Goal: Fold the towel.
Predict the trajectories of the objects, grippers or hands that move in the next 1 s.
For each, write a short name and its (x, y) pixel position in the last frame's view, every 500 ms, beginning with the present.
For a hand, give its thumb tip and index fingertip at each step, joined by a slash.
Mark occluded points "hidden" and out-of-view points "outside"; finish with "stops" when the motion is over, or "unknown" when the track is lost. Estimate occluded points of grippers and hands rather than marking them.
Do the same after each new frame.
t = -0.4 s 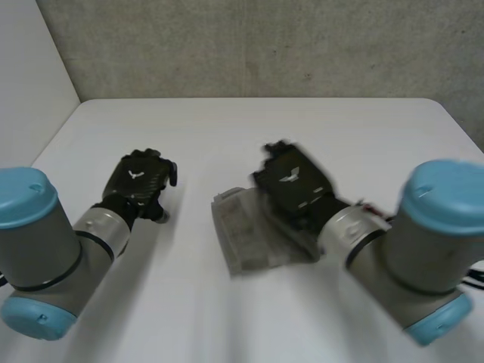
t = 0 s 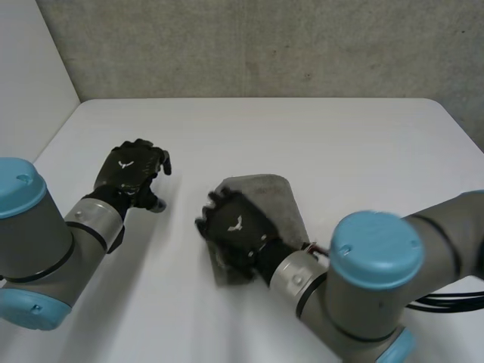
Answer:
left hand: (161, 206)/(168, 173) (234, 210)/(241, 175) (226, 253)/(226, 222)
right hand: (220, 250)/(200, 226) (309, 223)/(289, 154) (294, 251)/(277, 193)

